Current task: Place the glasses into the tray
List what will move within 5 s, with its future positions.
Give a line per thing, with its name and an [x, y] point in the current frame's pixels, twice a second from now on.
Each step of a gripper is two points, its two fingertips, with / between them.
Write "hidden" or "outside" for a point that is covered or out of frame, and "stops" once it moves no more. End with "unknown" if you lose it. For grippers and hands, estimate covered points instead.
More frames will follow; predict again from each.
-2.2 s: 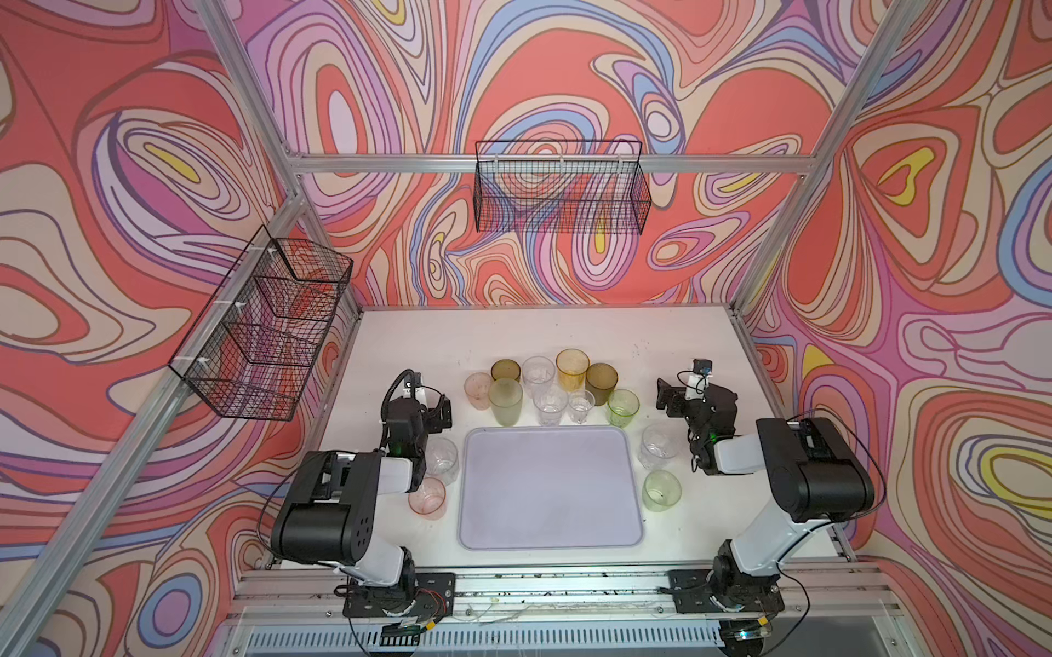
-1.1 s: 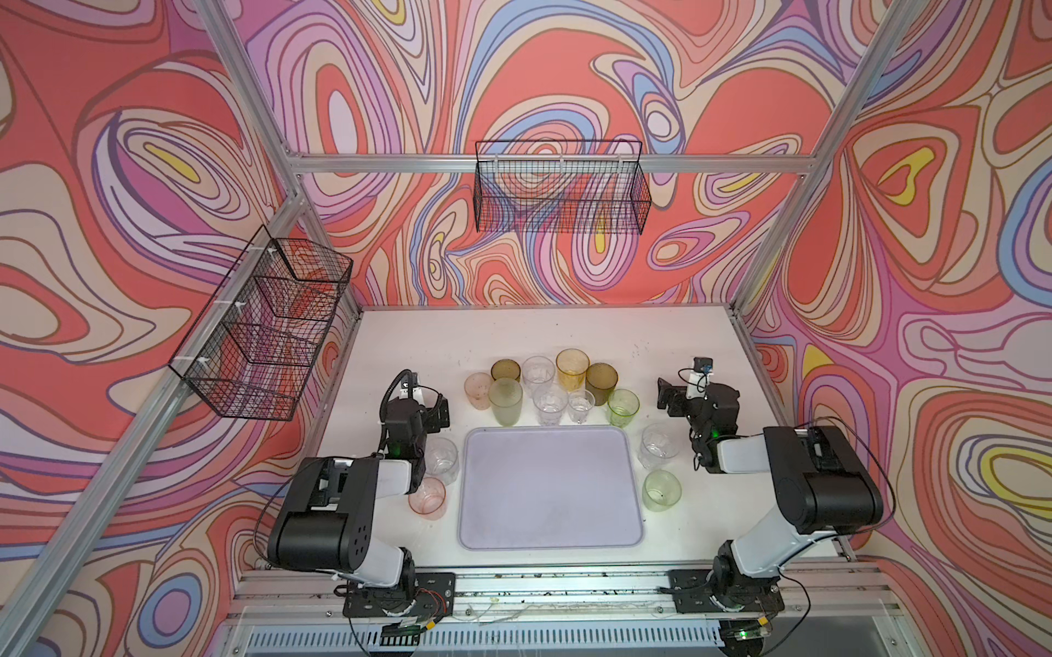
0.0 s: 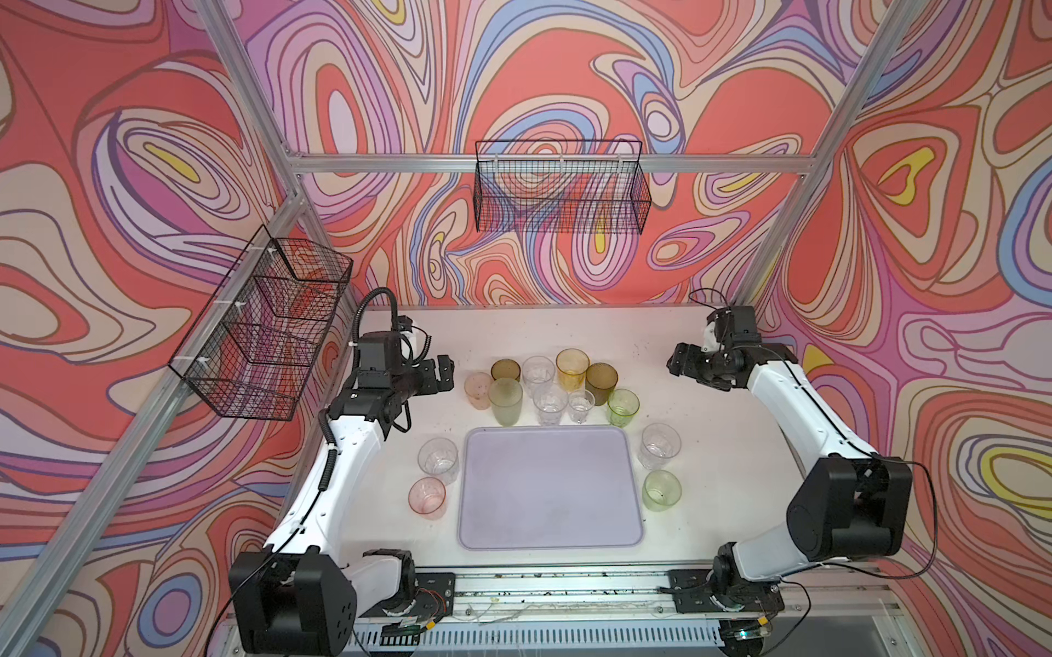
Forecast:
robot's left gripper: [412, 369]/[453, 365] [427, 375]/[464, 370] [439, 377]/[473, 372] [442, 377]/[475, 372] stops
robot's right gripper: [667, 365]/[699, 375] [635, 392]/[658, 396] [627, 401]/[644, 403] [628, 404]/[639, 405] [634, 405]/[636, 405] [638, 405]/[638, 405] [644, 399]/[644, 399] [635, 404]/[635, 404] [628, 412]/[628, 412] stops

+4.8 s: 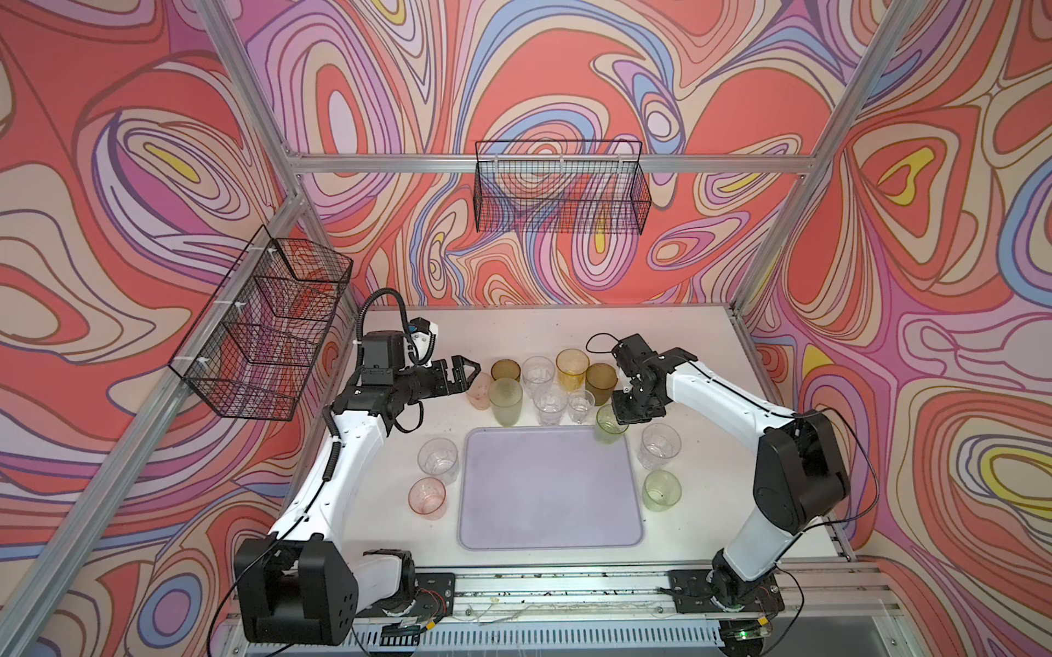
robot's left gripper: [448, 374]/[479, 368] [448, 375]/[480, 369] [448, 375]/[480, 369] [449, 375]/[480, 368] [454, 376]/[486, 370] [465, 380]/[496, 377] [474, 383]/[505, 382] stops
robot's right gripper: [626, 420]/[626, 420] [624, 421]/[624, 421] [627, 425]/[627, 425] [619, 424]/[631, 422] [625, 402]/[642, 401] [642, 426]/[659, 426] [646, 449]/[660, 448] [641, 444]/[653, 444] [639, 444]/[647, 444] [643, 446]/[643, 446] [647, 446]/[647, 446]

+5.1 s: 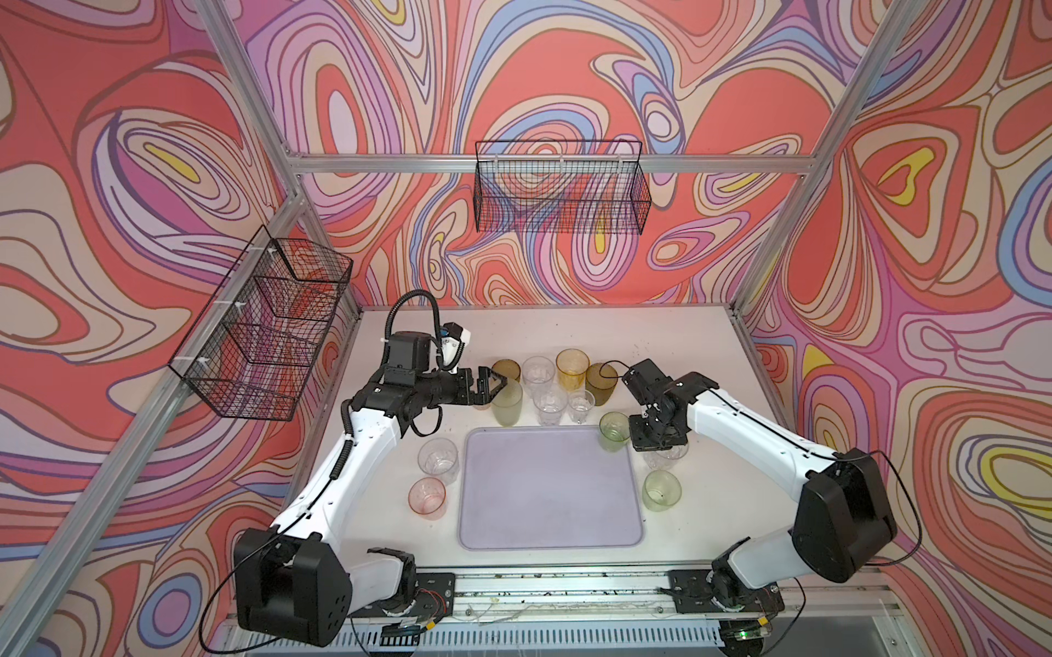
wide clear glass: [664, 448] [671, 437] [666, 430] [638, 444] [622, 456] [619, 465] stops
robot's right gripper: [648, 444]/[648, 444] [653, 431]/[653, 431] [648, 425]/[648, 425] [621, 440]/[621, 440] [606, 452]/[606, 452] [603, 463]/[603, 463] [602, 464]/[602, 464] [602, 466]/[602, 466] [601, 466]/[602, 466] [595, 464]/[608, 461] [604, 457]/[620, 453]

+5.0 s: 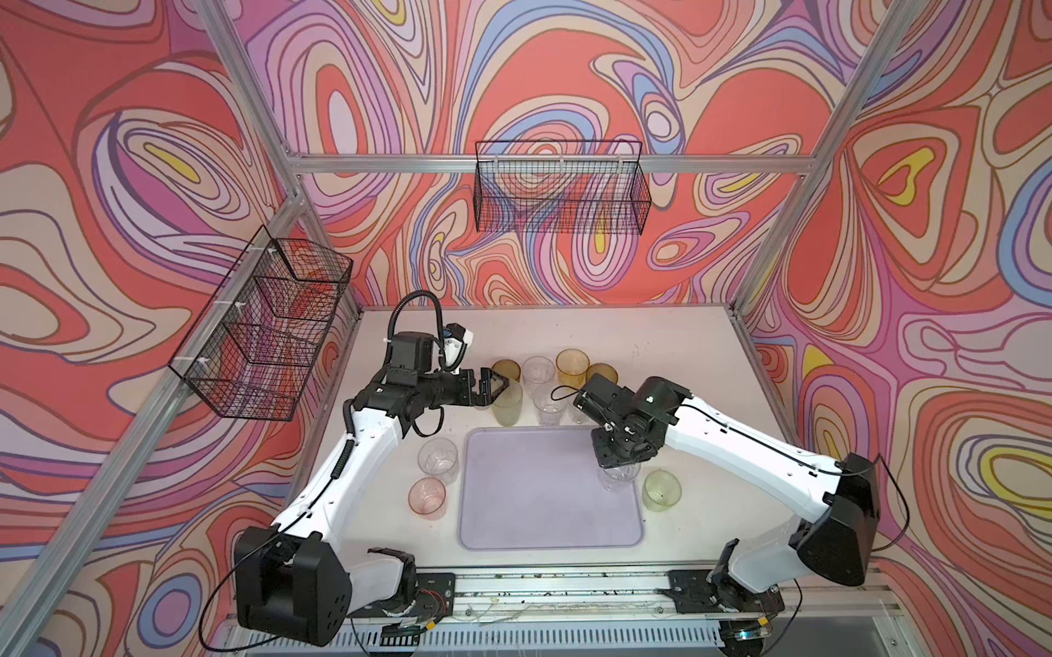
pale green textured glass: [661, 489] [661, 489] [661, 489] [661, 489] [662, 491] [667, 491] [671, 487] [665, 493] [649, 504] [634, 509] [631, 509]
robot's right gripper: [606, 457]/[622, 454] [638, 482]/[656, 480] [642, 496]/[660, 494] [642, 489]/[656, 489] [646, 494]/[652, 493] [651, 494]/[651, 494] [657, 485]/[657, 485] [648, 494]/[648, 494] [627, 507]/[627, 507] [617, 510]/[617, 510] [615, 512]/[615, 512]

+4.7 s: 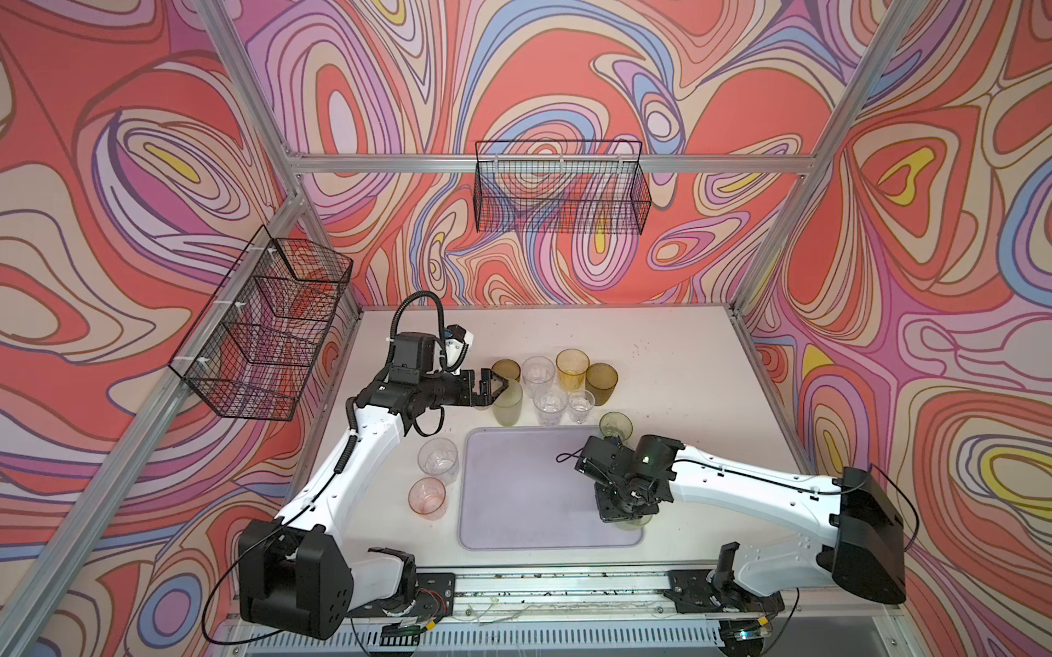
robot's right gripper: [615, 511]/[615, 511] [614, 512]/[614, 512] [610, 512]/[618, 511] [607, 493]/[623, 491] [618, 448]/[636, 446] [614, 413]/[630, 412] [601, 384]/[616, 382] [585, 380]/[597, 377] [583, 380]/[592, 378] stops

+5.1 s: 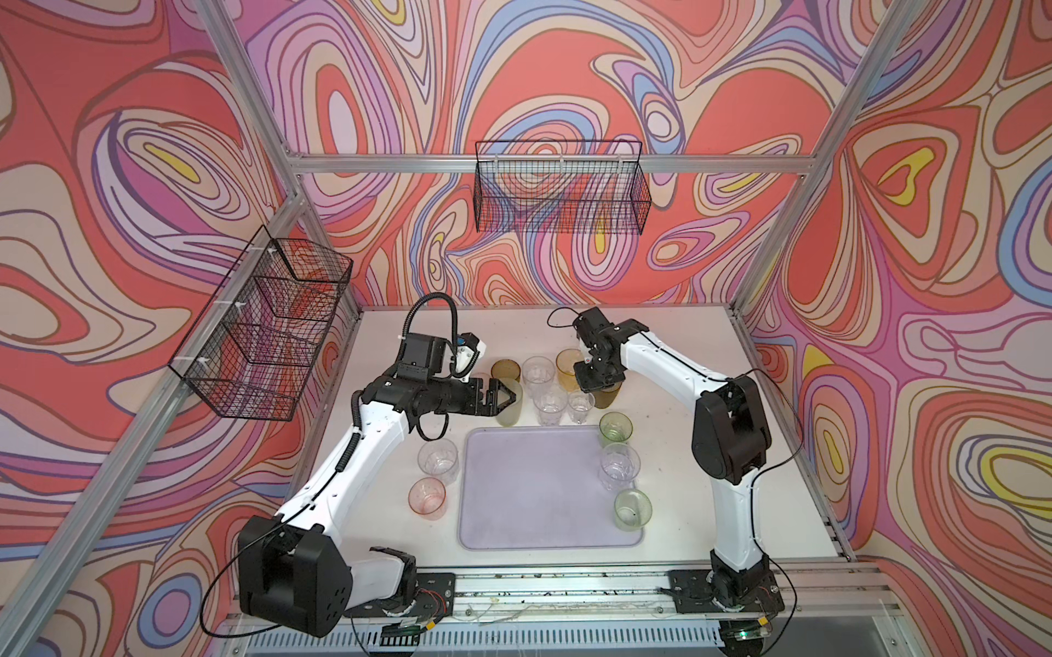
brown glass: [605, 388] [613, 381] [621, 373] [625, 374] [607, 384] [592, 404] [585, 420] [581, 428] stops
robot's right gripper: [590, 387]/[591, 387] [598, 387]/[598, 387] [606, 371]/[606, 371] [613, 373]/[613, 373] [589, 382]/[589, 382] [574, 403]/[574, 403] [568, 420]/[568, 420] [566, 427]/[566, 427] stops

